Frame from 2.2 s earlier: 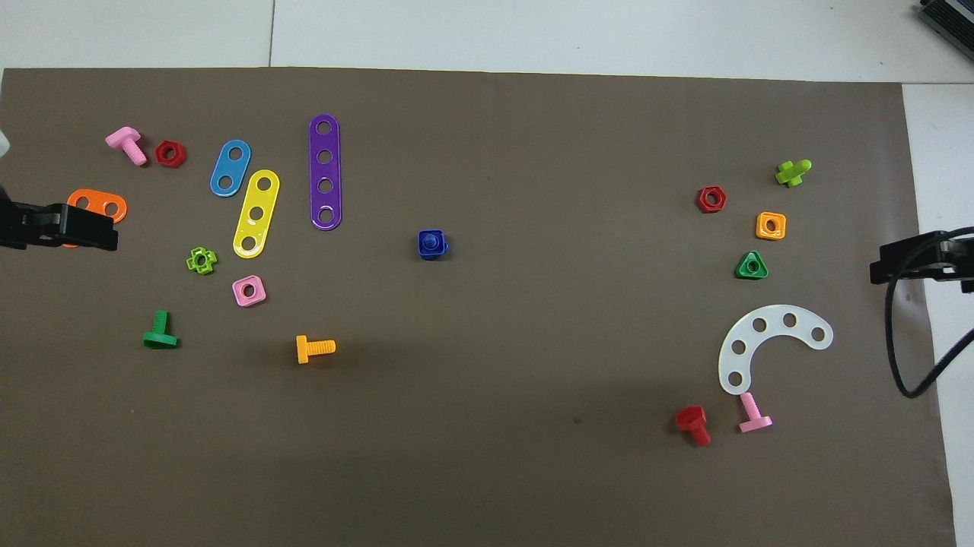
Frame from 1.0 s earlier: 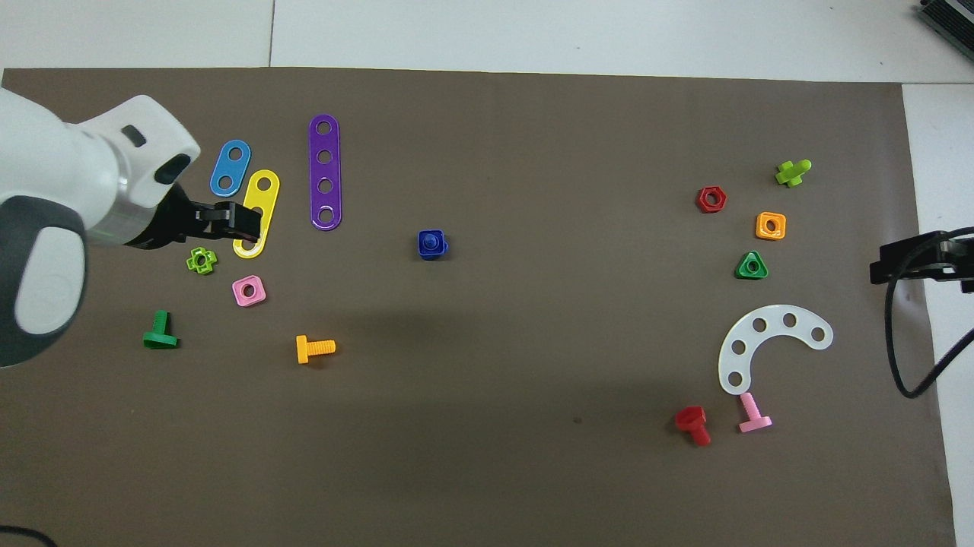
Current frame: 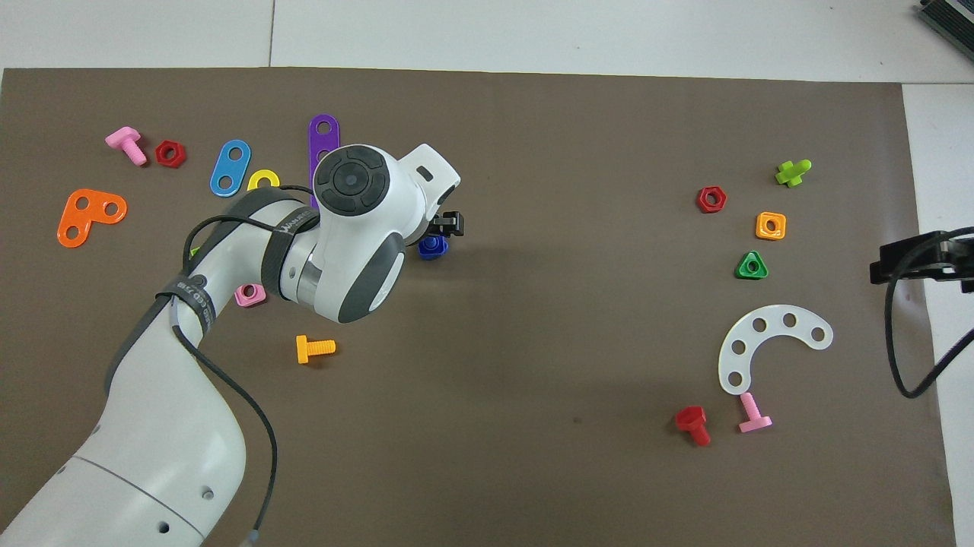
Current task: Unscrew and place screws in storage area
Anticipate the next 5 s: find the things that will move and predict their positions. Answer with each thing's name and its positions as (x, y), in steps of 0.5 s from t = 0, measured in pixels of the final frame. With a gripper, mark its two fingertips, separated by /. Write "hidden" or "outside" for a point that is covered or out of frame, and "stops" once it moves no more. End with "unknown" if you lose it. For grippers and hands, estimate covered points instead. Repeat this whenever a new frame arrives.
blue square nut: (432, 243) (432, 243) (432, 243) (432, 243) (432, 243) (431, 243) (421, 233) (387, 225) (346, 227) (321, 271) (322, 277)
robot's left gripper: (445, 224)/(396, 224) (446, 228)/(401, 226) (444, 233)/(407, 231) (441, 238)/(410, 236) (439, 237)/(413, 236) (438, 239)/(412, 239) (434, 228)/(407, 230) (389, 205)/(361, 209) (326, 248)/(298, 248) (336, 268)/(309, 268) (336, 269)/(308, 267)

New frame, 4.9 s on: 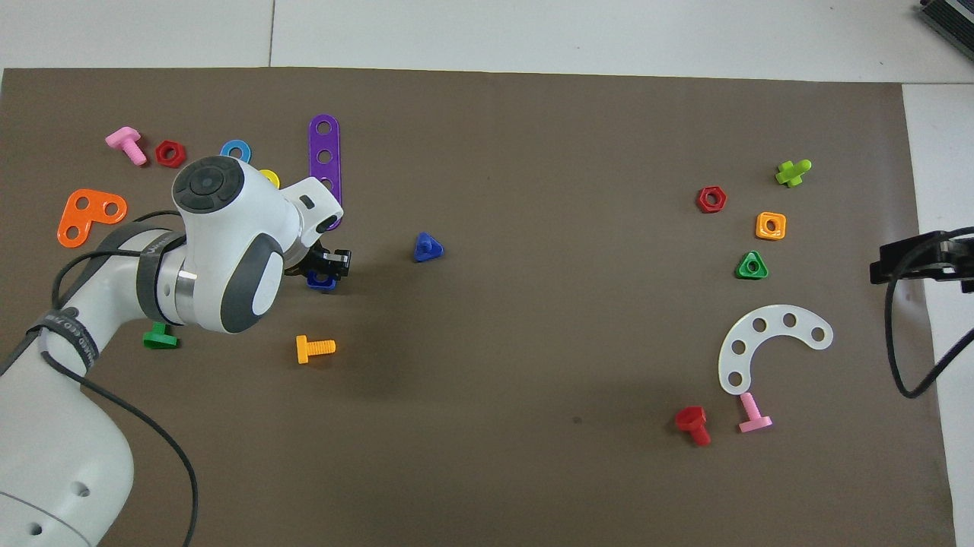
blue triangular-head screw: (429, 248) (429, 248) (429, 248) (429, 248) (429, 248) hidden hidden hidden hidden hidden (705, 225)
robot's left gripper: (335, 269)/(309, 267) (344, 266)/(293, 262) (271, 246)/(214, 246) (197, 249)/(133, 251) (126, 241)/(47, 245) (117, 243)/(33, 244) (124, 243)/(41, 243) (126, 243)/(44, 243) (128, 241)/(46, 241) (139, 241)/(56, 240) (146, 241)/(64, 239)
robot's right gripper: (965, 282)/(879, 273) (965, 282)/(879, 273) (965, 282)/(879, 274) (760, 257)/(680, 256) (505, 249)/(445, 243) (452, 239)/(397, 239) (448, 242)/(409, 245) (440, 242)/(408, 246) (438, 243)/(412, 245) (446, 227)/(435, 228) (643, 187)/(630, 187)

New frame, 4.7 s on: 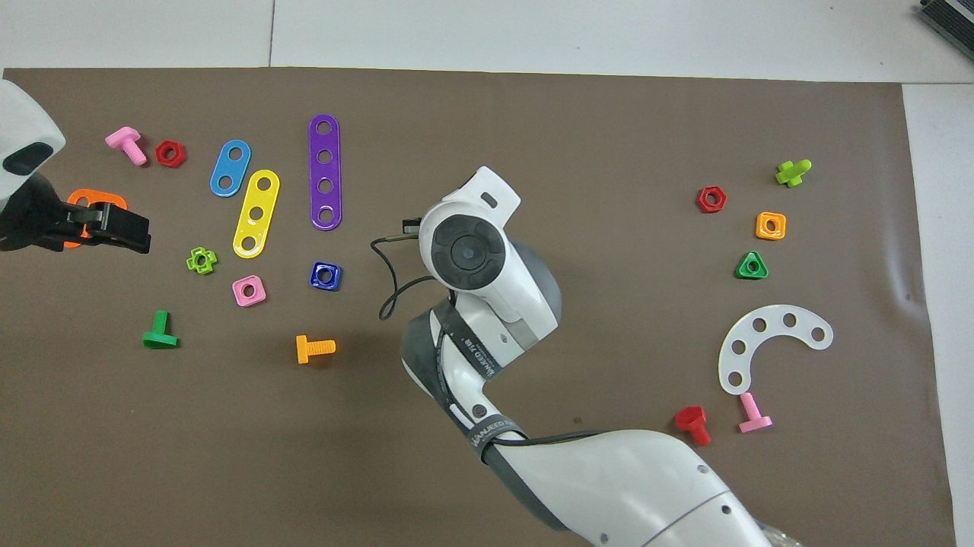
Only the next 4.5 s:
blue triangular-head screw: hidden (705, 226) (717, 245) (713, 253) stops
robot's right gripper: (513, 189)/(501, 189) (721, 219)/(709, 220) (730, 243)/(719, 244) (724, 247)/(713, 248) (744, 240)/(703, 242) (868, 237)/(802, 231) (959, 266)/(879, 258) (944, 267)/(863, 263) (937, 274)/(855, 267) (938, 274)/(855, 267)

